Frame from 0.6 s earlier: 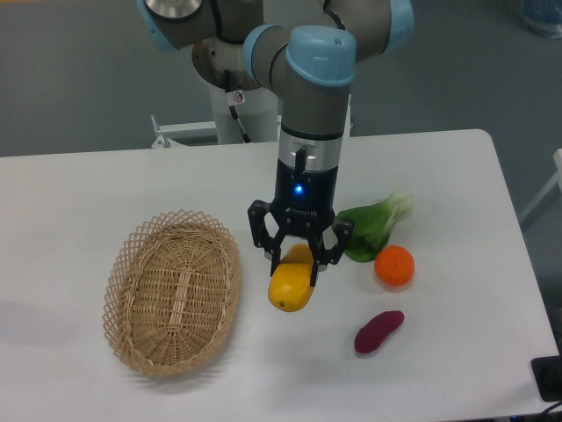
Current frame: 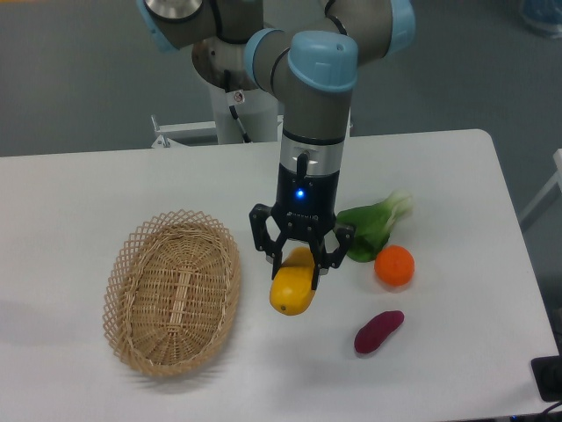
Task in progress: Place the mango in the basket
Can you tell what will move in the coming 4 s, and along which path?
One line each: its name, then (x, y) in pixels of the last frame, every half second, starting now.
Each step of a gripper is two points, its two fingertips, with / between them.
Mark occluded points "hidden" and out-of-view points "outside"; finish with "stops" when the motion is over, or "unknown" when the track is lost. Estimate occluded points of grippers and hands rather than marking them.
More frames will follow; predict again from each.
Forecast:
yellow mango: (293, 281) (252, 282) (210, 283) (186, 288) (180, 294) (174, 300) stops
gripper: (310, 287)/(280, 279) (308, 284)/(278, 277) (229, 281)/(202, 275) (186, 294)/(161, 286) (175, 297)/(150, 289) (184, 301)/(144, 286) (204, 296)/(157, 281) (251, 274)/(202, 255) (317, 254)/(267, 232)

